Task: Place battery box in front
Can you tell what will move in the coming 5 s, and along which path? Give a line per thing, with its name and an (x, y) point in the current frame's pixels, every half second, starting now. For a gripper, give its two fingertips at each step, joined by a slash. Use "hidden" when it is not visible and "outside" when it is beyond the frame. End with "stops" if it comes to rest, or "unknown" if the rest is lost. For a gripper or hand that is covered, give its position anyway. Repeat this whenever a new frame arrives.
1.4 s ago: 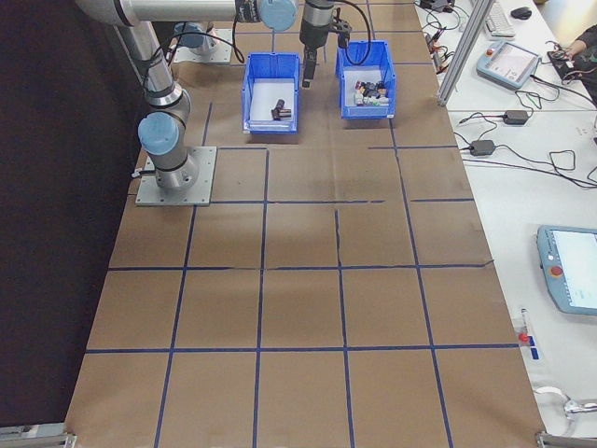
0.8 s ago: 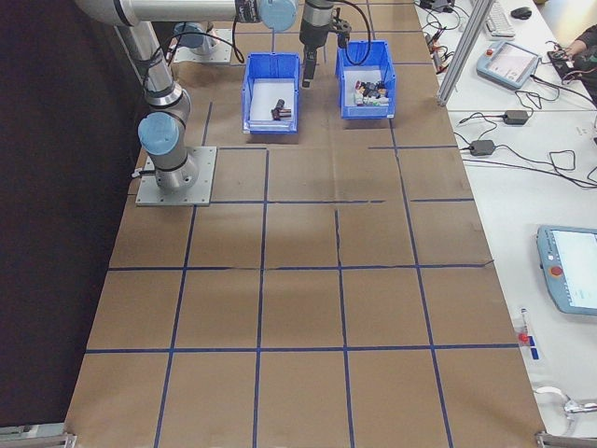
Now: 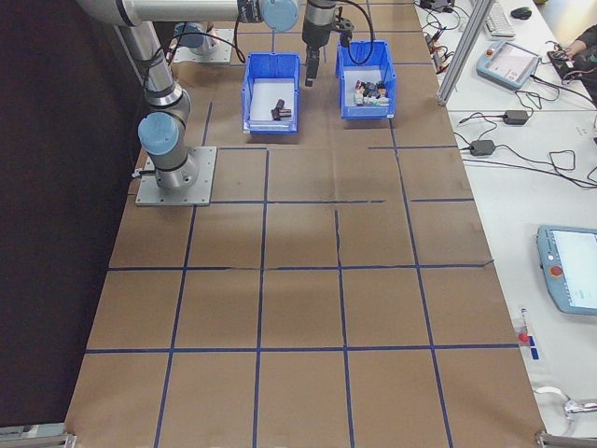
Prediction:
right gripper: (309, 86)/(310, 77) (337, 80)/(331, 70) (366, 75)/(353, 64) (388, 68)/(368, 58) (387, 57)/(360, 53) (381, 54)/(350, 53) (369, 57)/(340, 57) (357, 60)/(329, 60) (348, 62)/(331, 62) (342, 63)/(338, 63) (351, 56)/(347, 56)
left gripper: outside outside outside outside outside outside outside (259, 57)/(232, 58) (261, 64)/(236, 65) (261, 73)/(241, 74) (255, 72)/(248, 72)

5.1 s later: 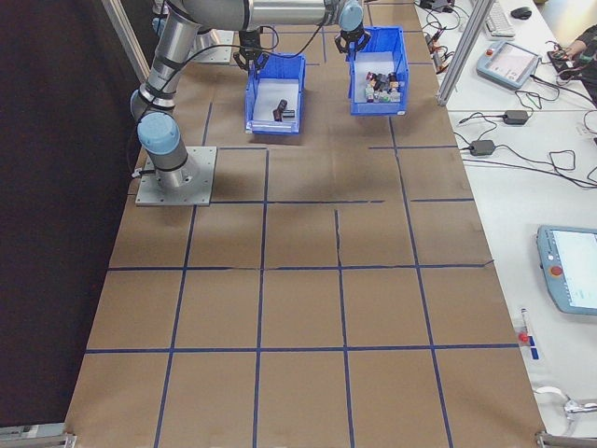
blue bin with dark batteries: (275, 93) (289, 77) (304, 61) (335, 53) (365, 55) (384, 70) (386, 80) (382, 87) (378, 93) (376, 94) (373, 96)
blue bin with colored buttons: (378, 71) (379, 97) (380, 122) (364, 137) (348, 146) (338, 148) (325, 144) (312, 137) (300, 130) (296, 120) (291, 109)
right gripper: (354, 54)/(350, 54) (353, 77)/(349, 77) (353, 99)/(349, 99) (336, 114)/(332, 114) (318, 123)/(315, 123) (307, 126)/(303, 126) (295, 123)/(291, 123) (282, 117)/(279, 117) (272, 110)/(268, 110) (268, 101)/(265, 101) (265, 91)/(261, 91)
left gripper: (254, 72)/(250, 72) (267, 50)/(263, 50) (280, 27)/(276, 27) (313, 22)/(310, 22) (344, 29)/(340, 29) (361, 47)/(357, 47) (363, 58)/(358, 58) (359, 65)/(353, 66) (355, 68)/(347, 69) (351, 55)/(336, 55) (347, 41)/(326, 42)

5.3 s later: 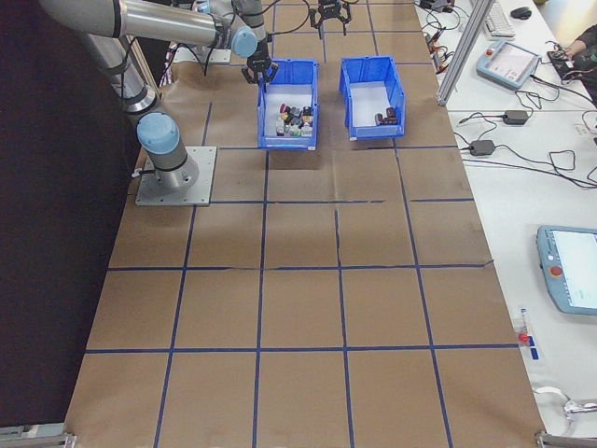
right gripper: (263, 86)/(259, 86) (262, 83)/(258, 83) (261, 81)/(256, 81) (267, 85)/(252, 86) (282, 84)/(265, 81) (297, 83)/(279, 76) (305, 85)/(291, 76) (305, 93)/(302, 83) (306, 93)/(305, 83) stops

